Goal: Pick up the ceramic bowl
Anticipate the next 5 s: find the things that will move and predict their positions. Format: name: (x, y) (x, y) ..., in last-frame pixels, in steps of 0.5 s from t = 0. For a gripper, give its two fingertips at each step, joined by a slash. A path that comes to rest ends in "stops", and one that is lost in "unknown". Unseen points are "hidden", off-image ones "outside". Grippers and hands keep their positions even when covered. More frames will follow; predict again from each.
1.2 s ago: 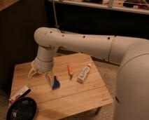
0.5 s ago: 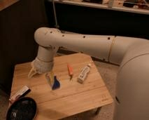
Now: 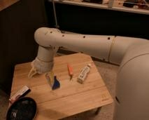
robot's right gripper: (51, 87)/(30, 80) (51, 87)/(30, 80) (51, 87)/(30, 80) (53, 83)/(31, 78) (54, 78)/(32, 79) (52, 80)/(33, 80) (48, 88)/(32, 89) (46, 92)/(29, 94) (45, 94)/(28, 97) (42, 97)/(28, 99) (39, 99)/(26, 101)

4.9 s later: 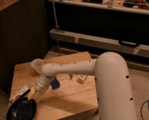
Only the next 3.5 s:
black oval bowl: (22, 111) (22, 111) (22, 111) (22, 111) (20, 112) (20, 113) (19, 110) (18, 105)
robot's right gripper: (39, 98)/(27, 101) (38, 100)/(26, 103) (38, 102)/(25, 105) (38, 103)/(25, 105) (35, 103)/(28, 105) (36, 105)/(28, 106) (34, 106)/(29, 107) (33, 103)/(32, 103)

